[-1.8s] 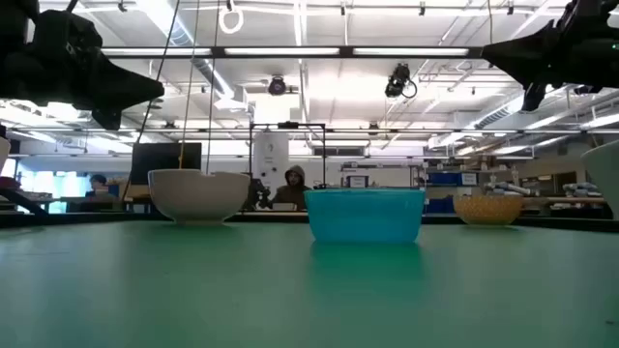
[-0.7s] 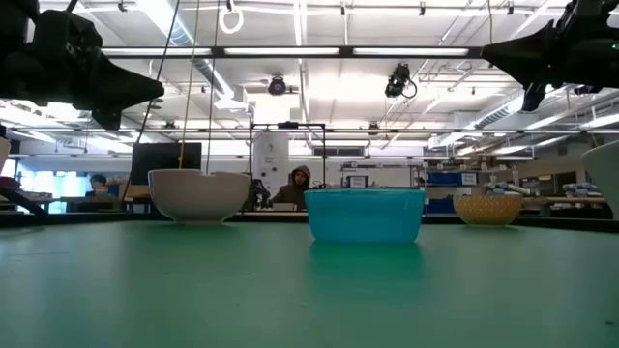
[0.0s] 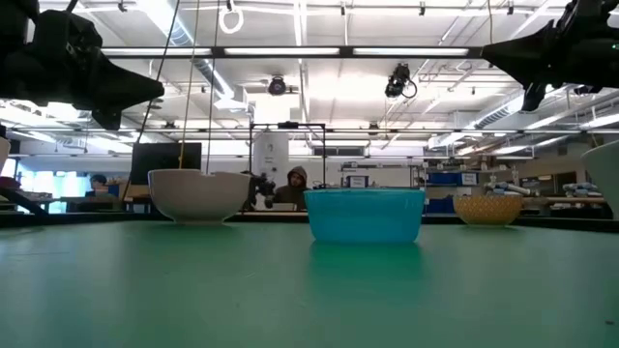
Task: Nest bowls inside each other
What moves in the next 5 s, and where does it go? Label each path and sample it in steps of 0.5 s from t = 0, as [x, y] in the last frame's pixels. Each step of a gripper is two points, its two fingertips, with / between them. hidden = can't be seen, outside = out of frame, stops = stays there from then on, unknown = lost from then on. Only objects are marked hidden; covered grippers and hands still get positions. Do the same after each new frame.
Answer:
robot's left gripper: [161, 92]/[160, 89] [161, 92]/[160, 89] [162, 85]/[160, 81] [167, 99]/[166, 95] [172, 94]/[170, 90] [114, 92]/[109, 88] [94, 131]/[75, 121] [42, 160]/outside [35, 166]/outside [38, 169]/[8, 147] [3, 178]/outside
robot's right gripper: [482, 52]/[481, 55] [482, 52]/[481, 55] [486, 40]/[485, 44] [473, 109]/[473, 113] [445, 41]/[440, 56] [358, 92]/[362, 109] [327, 71]/[334, 87] [303, 98]/[312, 113] [178, 88]/[197, 108] [58, 91]/[99, 119] outside/[30, 170]

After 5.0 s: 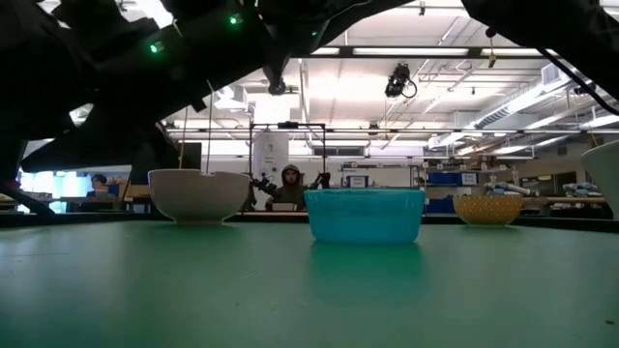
pale pink bowl: hidden hidden [24, 172] [71, 158] [148, 135] [197, 135] [206, 163] [201, 186] stops
robot's left gripper: [3, 178]/outside [13, 178]/outside [6, 176]/outside [128, 96]/[115, 75] [110, 73]/[99, 52] [91, 106]/[79, 90] [94, 121]/[83, 109] [95, 126]/[85, 115] [104, 118]/[97, 107] [105, 119]/[97, 108] [117, 120]/[109, 114]
robot's right gripper: outside/[30, 170] [11, 211]/[60, 213] outside/[22, 196] [94, 201]/[98, 202] [199, 127]/[200, 127] [235, 112]/[237, 112] [240, 152]/[246, 153] [238, 161]/[254, 163] [269, 123]/[281, 120] [327, 115]/[336, 120] [481, 122]/[481, 128]

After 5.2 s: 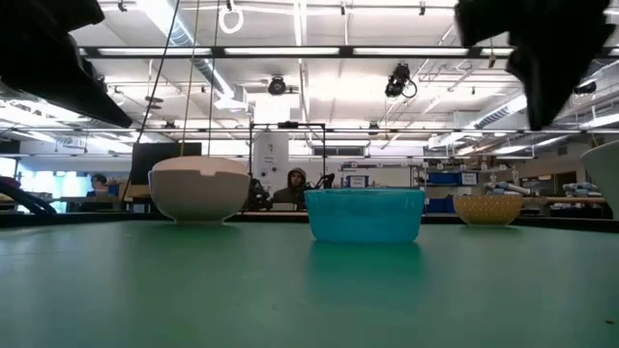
pale gray-green bowl: [607, 178] [607, 178] [578, 188] [445, 158] [312, 129] [206, 114] [205, 160] [204, 178] stops
robot's left gripper: [129, 124]/[124, 120] [137, 125]/[134, 123] [140, 121]/[138, 117] [162, 125]/[165, 119] [168, 128]/[173, 120] [163, 140]/[168, 133] [157, 146]/[161, 141] [156, 147]/[161, 141] [153, 147]/[158, 142] [141, 135]/[144, 126] [154, 135]/[159, 129]
robot's right gripper: [548, 129]/[540, 134] outside [568, 202]/[566, 203] [318, 38]/[319, 40] [266, 88]/[267, 88] [235, 135]/[236, 135] [236, 157]/[243, 162] [237, 150]/[249, 159] [263, 140]/[275, 143] [385, 152]/[394, 151] [452, 179]/[463, 175]

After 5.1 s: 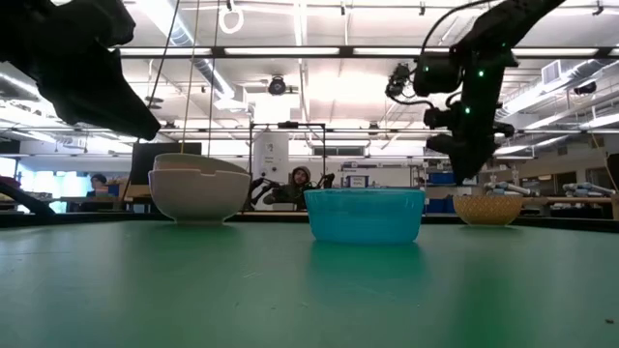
yellow patterned bowl: [487, 210] [482, 210] [415, 185] [278, 133] [217, 143] [198, 167] hidden hidden hidden hidden hidden
translucent blue bowl: [365, 216] [365, 216] [365, 216] [365, 216] [365, 216] [365, 216] [365, 216] [365, 216] [365, 216] [317, 182] [263, 165]
robot's left gripper: [154, 136]/[158, 129] [153, 138]/[156, 132] [131, 138]/[129, 132] [138, 133]/[140, 126] [135, 134]/[136, 128] [134, 135]/[134, 130] [125, 136]/[126, 128] [131, 155]/[133, 152] [178, 149]/[182, 147] [174, 151]/[177, 150] [174, 152]/[177, 152]
robot's right gripper: [457, 183]/[468, 179] [470, 211]/[476, 208] [403, 188]/[404, 188] [262, 132]/[263, 132] [197, 147]/[199, 147] [195, 143]/[210, 145] [254, 156]/[265, 157] [346, 166]/[348, 171] [367, 196]/[373, 194] [355, 203]/[356, 204] [263, 79]/[263, 79]

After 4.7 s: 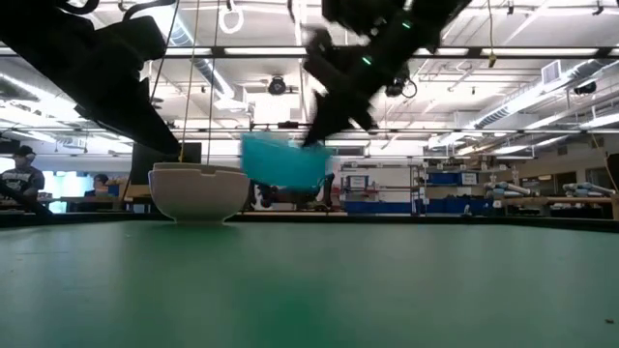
translucent blue bowl: [285, 162] [248, 166] [211, 170] [197, 173] [199, 176] stops
robot's left gripper: [175, 152]/[178, 151] [177, 152]/[181, 152] [169, 156]/[174, 156] [166, 155]/[172, 155] [149, 103]/[151, 97] outside [182, 32]/[182, 32] [180, 64]/[180, 63] [175, 74]/[175, 74] [166, 109]/[166, 109] [160, 89]/[160, 89]
robot's right gripper: [306, 156]/[307, 156] [245, 101]/[245, 101] [221, 145]/[225, 147] [239, 133]/[254, 138] [310, 74]/[315, 88] outside [477, 14]/[477, 15] [482, 24]/[482, 24] [470, 37]/[470, 38] [474, 65]/[474, 66] [485, 80]/[485, 81]

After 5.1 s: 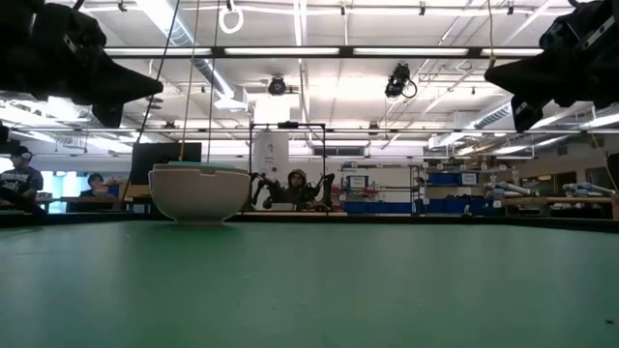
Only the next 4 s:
robot's left gripper: [159, 87]/[159, 87] [160, 71]/[160, 71] [160, 91]/[160, 91] stops
robot's right gripper: [486, 78]/[486, 78] [489, 89]/[488, 90] [490, 96]/[489, 98] stops

